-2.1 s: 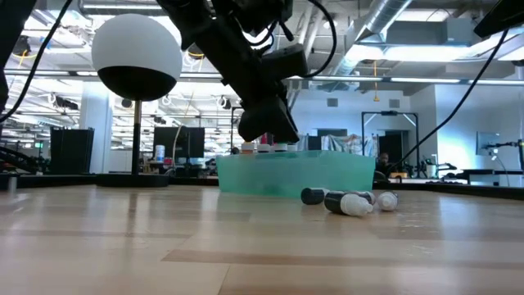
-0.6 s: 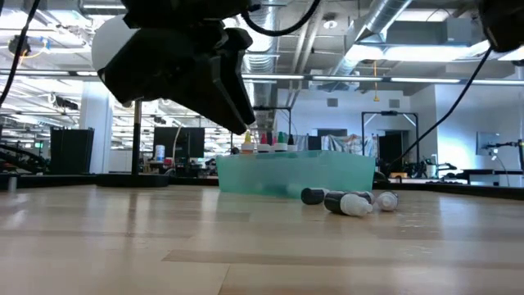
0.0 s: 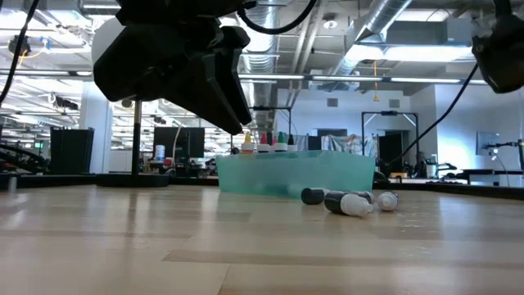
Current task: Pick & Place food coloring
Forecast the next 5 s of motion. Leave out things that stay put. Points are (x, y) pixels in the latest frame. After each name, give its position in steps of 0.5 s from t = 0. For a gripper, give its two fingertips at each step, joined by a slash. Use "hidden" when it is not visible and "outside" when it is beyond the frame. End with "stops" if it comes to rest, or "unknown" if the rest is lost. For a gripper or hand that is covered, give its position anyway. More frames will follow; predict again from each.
white-capped food coloring bottle: hidden (517, 217) hidden (522, 216) (437, 126) (390, 115) (347, 120) (331, 135) (318, 144) (315, 152) hidden
robot's left gripper: (248, 122)/(239, 131) (246, 122)/(236, 131) (245, 122)/(235, 131) (245, 123)/(234, 132) (244, 122)/(235, 132) (221, 90)/(218, 98) (172, 38)/(174, 46) (146, 41)/(148, 49) (146, 40)/(148, 48) (146, 40)/(148, 48) (180, 50)/(182, 57)
robot's right gripper: outside outside outside outside (508, 148)/(506, 147) (368, 114)/(369, 110) (345, 115)/(346, 110) (324, 132)/(326, 128) (316, 144)/(318, 141) (315, 147)/(320, 142) (330, 112)/(334, 107)

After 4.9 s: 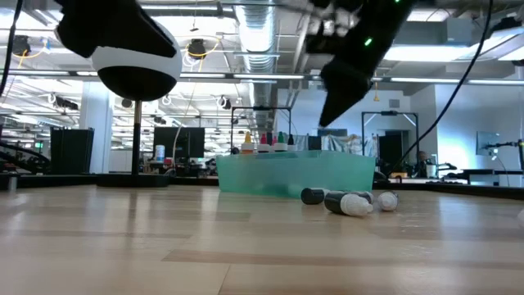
robot's left gripper: (169, 45)/(171, 53) (234, 65)/(234, 70) (263, 89)/(263, 90) (276, 127)/(277, 130) (303, 168)/(308, 171) (306, 179)/(312, 184) (304, 182)/(315, 189) (311, 192)/(323, 200) (312, 198)/(322, 204) stops
robot's right gripper: (321, 128)/(325, 122) (371, 59)/(374, 56) (419, 15)/(420, 17) outside outside outside stops

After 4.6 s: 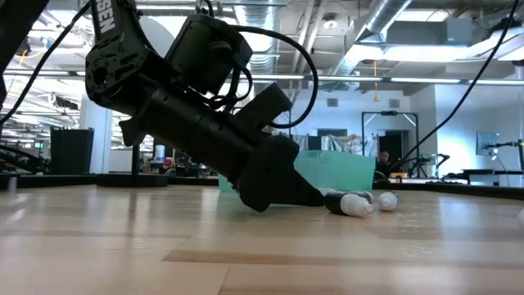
dark food coloring bottle: (321, 196) (322, 196) (323, 197) (323, 196) (322, 194) (316, 172) (306, 137) (302, 134) hidden hidden hidden
robot's left gripper: (313, 198)/(320, 203) (313, 200)/(319, 205) (312, 199)/(323, 205) (313, 199)/(320, 202) (311, 197)/(317, 201) (318, 146)/(324, 148) (296, 124)/(300, 127) (295, 133)/(299, 135) (292, 135)/(297, 137) (296, 115)/(298, 116) (280, 74)/(273, 68)
robot's right gripper: outside outside outside (452, 7)/(448, 11) (453, 7)/(448, 12) (453, 7)/(448, 12) (453, 7)/(448, 12) (453, 7)/(448, 12) (453, 7)/(448, 12) (471, 10)/(462, 18) outside/(507, 21)

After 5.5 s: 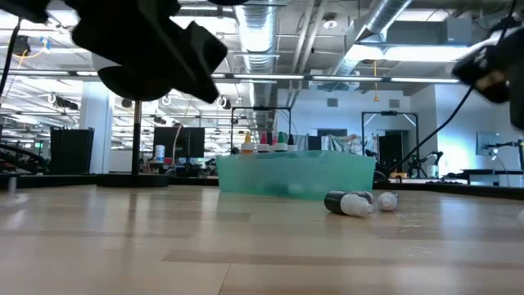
white-capped food coloring bottle: (522, 218) (522, 218) (522, 218) (521, 218) (519, 218) (506, 202) (442, 179) (378, 157) (314, 135) (303, 180) (301, 189)
robot's left gripper: (218, 96)/(198, 87) (184, 112)/(157, 103) (182, 114)/(155, 106) (179, 118)/(152, 110) (178, 119)/(151, 111) (175, 123)/(148, 115) (168, 135)/(142, 131) (168, 135)/(143, 130) (175, 136)/(151, 132) (190, 133)/(172, 132) (273, 97)/(261, 100)
robot's right gripper: outside/(522, 122) outside outside outside outside outside/(517, 217) (391, 136)/(384, 133) (328, 133)/(327, 130) (319, 139)/(319, 138) (318, 140)/(320, 136) (368, 81)/(366, 81)

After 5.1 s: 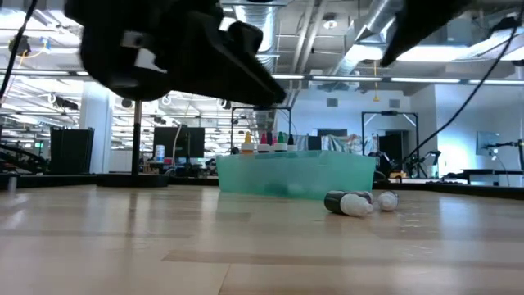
black food coloring bottle with white cap: (347, 204) (347, 204) (347, 204) (347, 204) (347, 204) (348, 205) (341, 187) (328, 158) (315, 129) (305, 126) (301, 135)
robot's left gripper: (282, 99)/(271, 102) (337, 116)/(323, 126) (363, 179)/(346, 199) (358, 184)/(341, 201) (350, 197)/(333, 213) (345, 208)/(332, 219) (340, 212)/(332, 220) (326, 198)/(316, 204) (313, 138)/(305, 144) (301, 123)/(299, 129) (300, 135)/(299, 139)
robot's right gripper: (380, 65)/(378, 67) (421, 32)/(415, 40) (443, 8)/(432, 19) (446, 3)/(436, 14) stops

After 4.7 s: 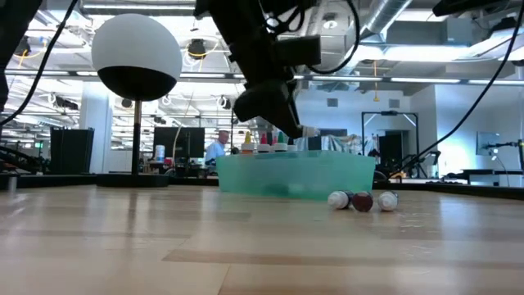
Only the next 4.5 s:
black food coloring bottle with white cap: (301, 131) (301, 138) (306, 147) (315, 178) (319, 191) stops
robot's left gripper: (298, 129)/(297, 135) (299, 138)/(298, 142) (300, 139)/(299, 144) (285, 122)/(281, 126) (246, 93)/(237, 92) (190, 64)/(182, 59) (159, 41)/(147, 32) (151, 33)/(137, 22) (144, 28)/(128, 16) (145, 28)/(128, 16)
robot's right gripper: (445, 1)/(436, 11) (445, 1)/(436, 11) (445, 1)/(436, 11) (431, 27)/(424, 32) (398, 53)/(391, 56) (385, 80)/(372, 83) (391, 172)/(374, 168) (398, 185)/(378, 179) (397, 212)/(379, 204) (400, 180)/(383, 175)

